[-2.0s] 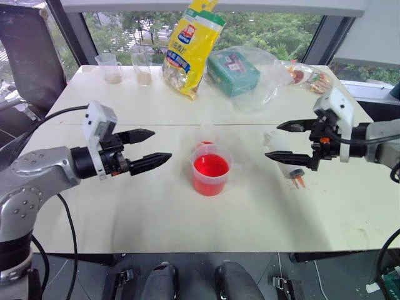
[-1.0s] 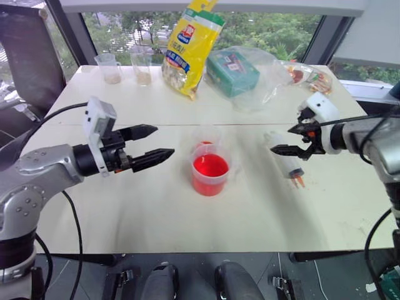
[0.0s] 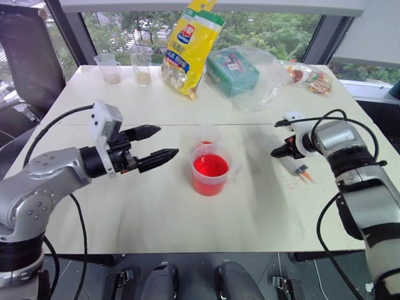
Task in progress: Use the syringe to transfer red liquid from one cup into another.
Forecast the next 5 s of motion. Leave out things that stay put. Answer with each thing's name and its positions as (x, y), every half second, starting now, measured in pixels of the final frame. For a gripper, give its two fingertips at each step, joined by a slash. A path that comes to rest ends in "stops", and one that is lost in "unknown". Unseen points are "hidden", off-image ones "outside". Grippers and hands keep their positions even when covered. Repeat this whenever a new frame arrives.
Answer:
clear plastic syringe: (288, 155) (260, 104) (219, 112) (214, 130) (212, 140) (213, 140) (214, 139) (215, 136) (213, 134) (211, 132) (207, 127)
left gripper: (179, 150)/(161, 128) (182, 135)/(165, 113) (189, 121)/(175, 97) (203, 127)/(191, 103) (213, 131)/(204, 109) (218, 122)/(211, 112) (221, 115)/(215, 110) (222, 109)/(216, 105) (211, 110)/(202, 101) (197, 112)/(186, 99) (179, 111)/(165, 94)
right gripper: (271, 154)/(286, 144) (245, 103)/(261, 92) (203, 112)/(222, 100) (200, 130)/(218, 118) (198, 141)/(215, 129) (200, 142)/(216, 130) (201, 142)/(218, 130) (202, 141)/(219, 129) (201, 139)/(217, 127) (198, 139)/(215, 126) (194, 135)/(211, 122)

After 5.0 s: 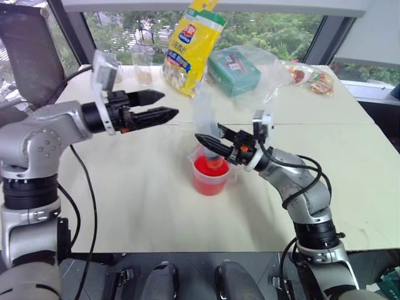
clear plastic syringe: (207, 127) (204, 113) (201, 99) (202, 102) (202, 106) (205, 105) (205, 106) (204, 109) (206, 105) (219, 73) (268, 117)
left gripper: (179, 111)/(165, 94) (189, 96)/(173, 80) (199, 81)/(181, 65) (207, 78)/(194, 68) (209, 75)/(201, 71) (213, 76)/(205, 73) (213, 81)/(205, 78) (211, 85)/(204, 81) (192, 99)/(177, 84) (186, 126)/(173, 107) (187, 139)/(176, 119)
right gripper: (194, 135)/(211, 122) (192, 118)/(208, 108) (189, 102)/(206, 94) (190, 106)/(206, 97) (191, 110)/(207, 101) (194, 109)/(209, 99) (193, 109)/(209, 99) (192, 111)/(208, 102) (194, 104)/(210, 96) (206, 71)/(223, 62) (255, 115)/(271, 108)

